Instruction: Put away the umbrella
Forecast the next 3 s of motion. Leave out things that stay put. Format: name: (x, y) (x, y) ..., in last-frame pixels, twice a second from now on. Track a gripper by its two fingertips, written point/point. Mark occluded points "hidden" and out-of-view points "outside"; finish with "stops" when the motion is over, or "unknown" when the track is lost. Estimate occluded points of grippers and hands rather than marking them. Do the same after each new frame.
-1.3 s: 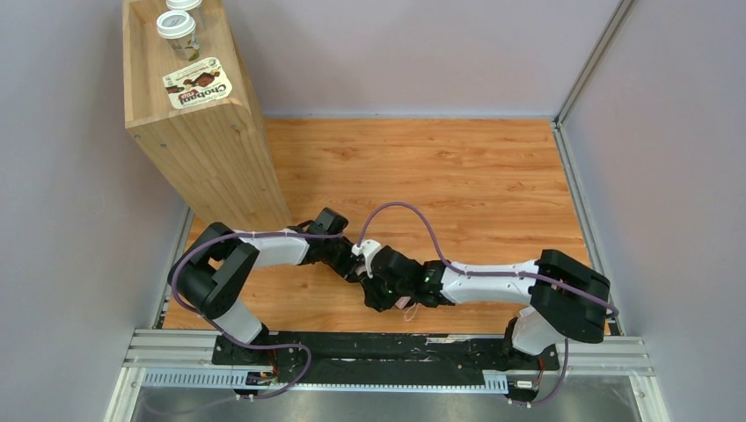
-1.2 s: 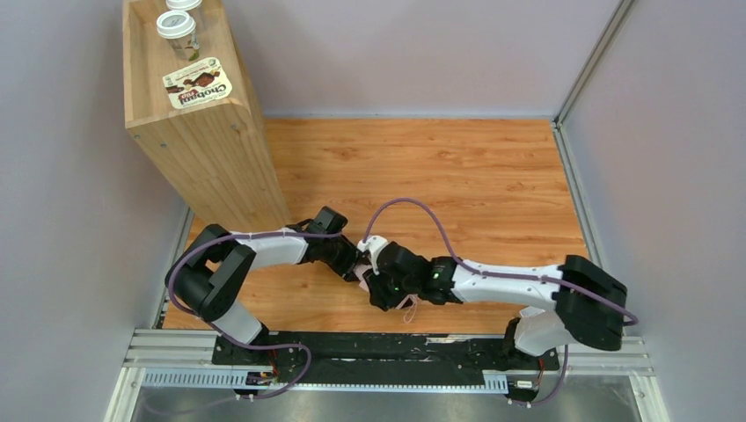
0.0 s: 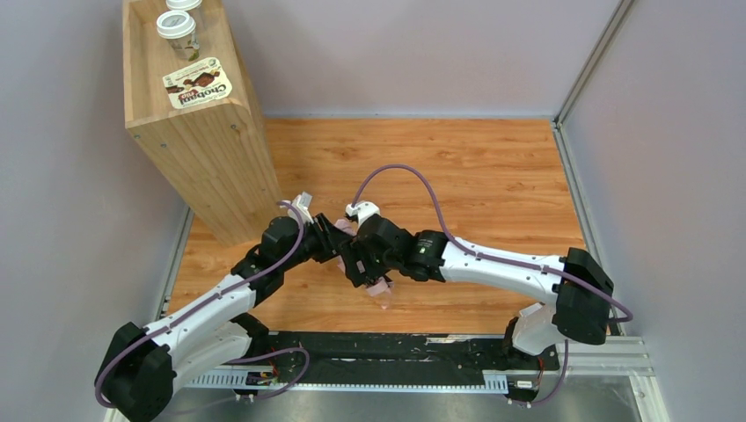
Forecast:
pink folded umbrella: (361, 258) (362, 254) (395, 246) (447, 194) (477, 169) stops
robot's left gripper: (353, 242)/(359, 239) (355, 238)/(361, 235) (338, 230)/(350, 227) (317, 236)/(332, 235) (319, 243)/(334, 243) (318, 239)/(333, 239) (306, 225)/(321, 229)
robot's right gripper: (348, 274)/(372, 259) (345, 264)/(368, 250) (373, 268)/(386, 262) (425, 183)/(440, 187) (474, 172)/(495, 173) (473, 161)/(508, 162) (511, 206)/(553, 209)

